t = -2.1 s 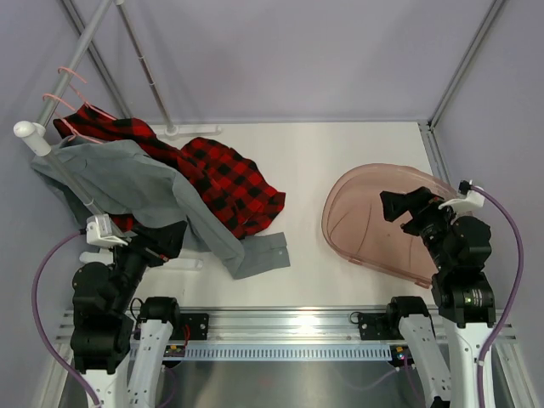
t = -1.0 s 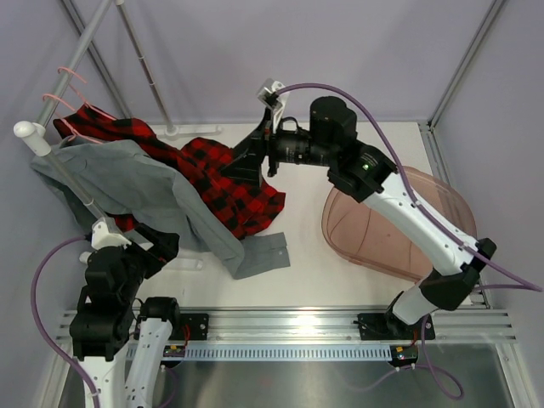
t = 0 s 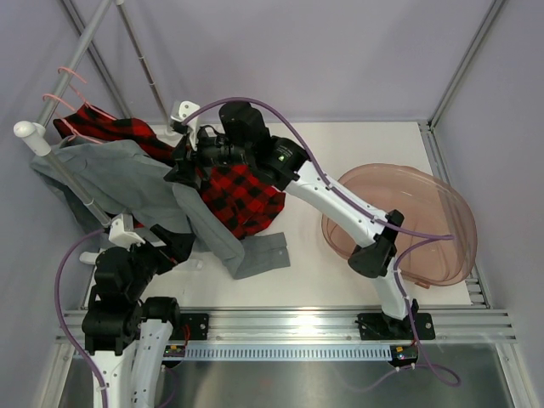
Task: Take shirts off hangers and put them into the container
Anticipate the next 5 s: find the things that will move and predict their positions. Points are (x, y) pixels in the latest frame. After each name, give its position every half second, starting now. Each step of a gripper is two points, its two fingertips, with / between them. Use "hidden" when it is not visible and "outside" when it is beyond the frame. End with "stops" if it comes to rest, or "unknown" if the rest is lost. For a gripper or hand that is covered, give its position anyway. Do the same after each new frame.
grey shirt: (153, 198) (153, 198) (145, 211) (137, 203) (131, 194) (130, 192) (147, 203) (186, 217) (216, 220) (238, 226) (240, 228)
red and black plaid shirt: (178, 174) (178, 174) (177, 175) (174, 174) (173, 175) (173, 175) (170, 175) (162, 172) (157, 169) stops
pink hanger: (92, 150) (92, 150) (75, 171) (64, 160) (55, 146) (58, 142) (93, 159) (149, 178) (185, 180) (220, 186) (227, 188)
robot's left gripper: (170, 246)/(193, 234) (172, 244)/(195, 234) (175, 243)/(197, 234) (179, 244)/(201, 235) (183, 247)/(204, 239) (184, 245)/(204, 236) (184, 241)/(204, 233) (185, 219)/(207, 221) (164, 175)/(192, 182) (177, 147)/(201, 156) (213, 153)/(232, 162)
robot's right gripper: (166, 178)/(171, 157) (159, 179)/(161, 168) (155, 176)/(155, 176) (142, 163)/(142, 163) (134, 142)/(134, 142) (141, 136)/(141, 136) (151, 147)/(151, 147) (210, 191)/(210, 191) (251, 182)/(251, 182) (288, 202)/(288, 202) (290, 205)/(290, 205)

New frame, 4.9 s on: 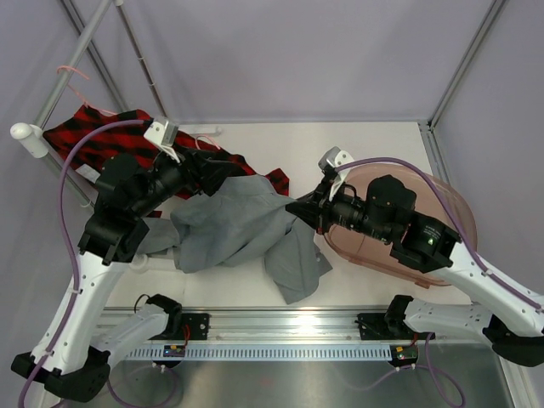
grey shirt: (240, 228) (243, 226) (243, 226) (242, 236) (238, 234) (237, 231) (239, 227) (243, 220) stops
pink hanger: (226, 189) (231, 186) (232, 186) (234, 196) (233, 193) (232, 189) (233, 182) (234, 171) (235, 161) (229, 165) (226, 166)
robot's left gripper: (216, 154)/(234, 163) (200, 160)/(221, 167) (211, 161)/(229, 165) (227, 161)/(229, 161) (224, 150)/(224, 150) (224, 149)/(224, 149) (225, 143)/(225, 143) (228, 134)/(228, 134) (233, 113)/(233, 113) (230, 119)/(230, 119) (218, 125)/(218, 125)
robot's right gripper: (289, 204)/(289, 204) (297, 203)/(297, 203) (298, 203)/(298, 203) (299, 205)/(299, 205) (314, 227)/(335, 200) (294, 246)/(310, 227) (314, 237)/(314, 237) (355, 240)/(355, 240) (324, 252)/(324, 252) (293, 251)/(293, 251) (319, 241)/(319, 241)

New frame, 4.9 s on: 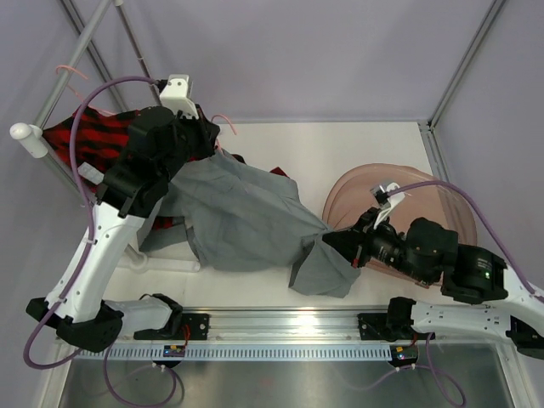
grey shirt: (248, 219) (241, 211) (232, 224) (240, 240) (243, 244) (243, 245) stops
pink hanger: (226, 169) (225, 156) (230, 173) (229, 184) (229, 189) (230, 194) (231, 195) (241, 185) (256, 170) (248, 172) (204, 196)
robot's left gripper: (217, 127)/(217, 127) (217, 107)/(217, 107) (214, 125)/(214, 125) (205, 137)/(205, 137) (211, 138)/(211, 138) (218, 150)/(218, 150) (219, 148)/(219, 148) (216, 147)/(219, 147) (177, 182)/(207, 185) (187, 219)/(216, 209) (180, 230)/(206, 213)
robot's right gripper: (323, 235)/(323, 235) (324, 249)/(324, 249) (295, 258)/(295, 258) (260, 274)/(284, 262) (325, 243)/(350, 233) (275, 228)/(292, 211) (288, 237)/(300, 222) (290, 240)/(290, 240) (314, 230)/(314, 230) (336, 226)/(336, 226) (293, 247)/(293, 247)

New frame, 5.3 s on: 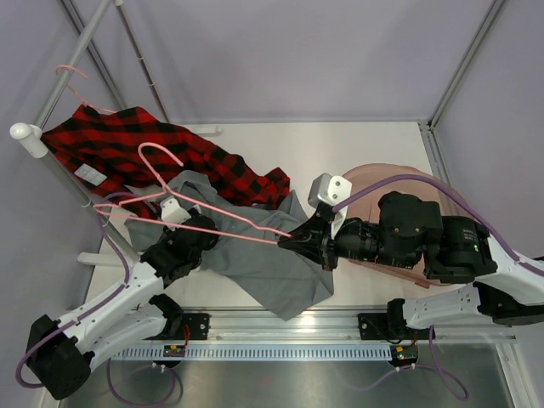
grey shirt: (247, 245) (247, 245) (247, 245) (250, 246) (251, 247) (251, 247) (253, 247) (254, 247) (254, 247) (254, 247) (259, 245)
pink hanger: (177, 207) (190, 181) (180, 154) (129, 167) (99, 165) (90, 166) (85, 159) (80, 153) (84, 148) (94, 146) (100, 149)
robot's left gripper: (194, 233)/(207, 225) (206, 223)/(206, 223) (209, 228)/(209, 228) (213, 232)/(213, 232) (212, 234)/(212, 234) (209, 234)/(209, 234) (208, 237)/(208, 237) (218, 238)/(218, 238) (223, 236)/(223, 236) (222, 236)/(222, 236) (229, 228)/(229, 228)
robot's right gripper: (280, 239)/(280, 239) (289, 222)/(289, 222) (270, 198)/(270, 198) (195, 180)/(195, 180) (183, 187)/(183, 187) (163, 187)/(163, 187) (160, 172)/(160, 172) (161, 156)/(161, 156) (166, 137)/(166, 137) (177, 148)/(177, 148) (195, 181)/(212, 150)

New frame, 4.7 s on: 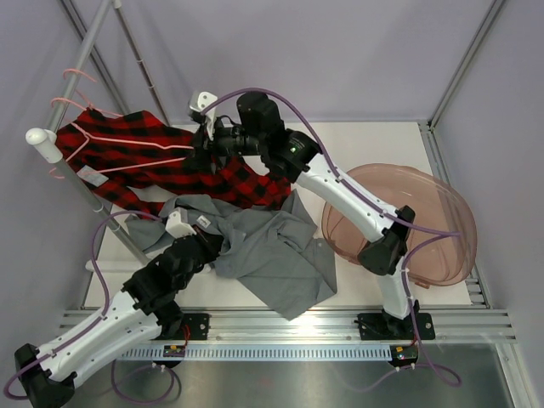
grey shirt: (254, 247) (264, 244) (293, 223) (313, 220) (309, 220) (310, 210) (377, 142) (414, 145) (407, 207) (398, 235) (398, 235)
robot's left gripper: (221, 236)/(221, 236) (251, 218)/(251, 218) (368, 128)/(368, 128) (377, 144)/(377, 144) (384, 155)/(384, 155) (310, 146)/(341, 171) (279, 196)/(296, 209) (277, 217)/(296, 227) (275, 217)/(296, 226) (263, 222)/(283, 229) (242, 253)/(263, 255)
robot's right gripper: (182, 164)/(186, 148) (263, 152)/(296, 131) (411, 185)/(444, 183) (353, 226)/(383, 215) (309, 214)/(337, 203) (330, 195)/(330, 195) (383, 115)/(383, 115) (442, 97)/(442, 97) (420, 163)/(428, 164) (382, 178)/(421, 183) (258, 130)/(278, 107)

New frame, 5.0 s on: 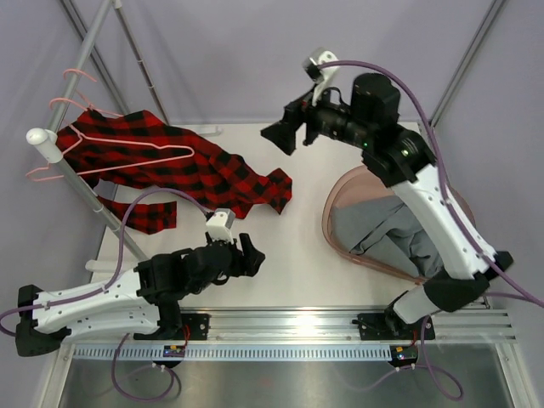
red and black plaid shirt: (167, 167) (167, 167) (167, 167) (167, 167) (167, 167) (167, 167) (166, 169) (164, 171) (156, 171) (142, 177) (134, 183)
pink hanger: (108, 121) (108, 121) (108, 121) (108, 121) (108, 120) (108, 119) (105, 122) (99, 126) (87, 130) (74, 136) (71, 139)
robot's left gripper: (243, 252)/(263, 255) (243, 268)/(263, 270) (246, 271)/(265, 273) (251, 271)/(270, 273) (258, 272)/(277, 276) (258, 272)/(277, 276) (254, 271)/(273, 275) (253, 272)/(272, 276) (256, 274)/(275, 278) (259, 276)/(278, 280) (262, 277)/(280, 281)
robot's right gripper: (263, 131)/(286, 109) (185, 153)/(193, 127) (184, 157)/(192, 131) (187, 149)/(198, 113) (184, 140)/(194, 113) (187, 125)/(197, 99) (180, 137)/(187, 114) (175, 139)/(175, 139) (165, 136)/(165, 136) (152, 147)/(152, 147) (154, 144)/(154, 144)

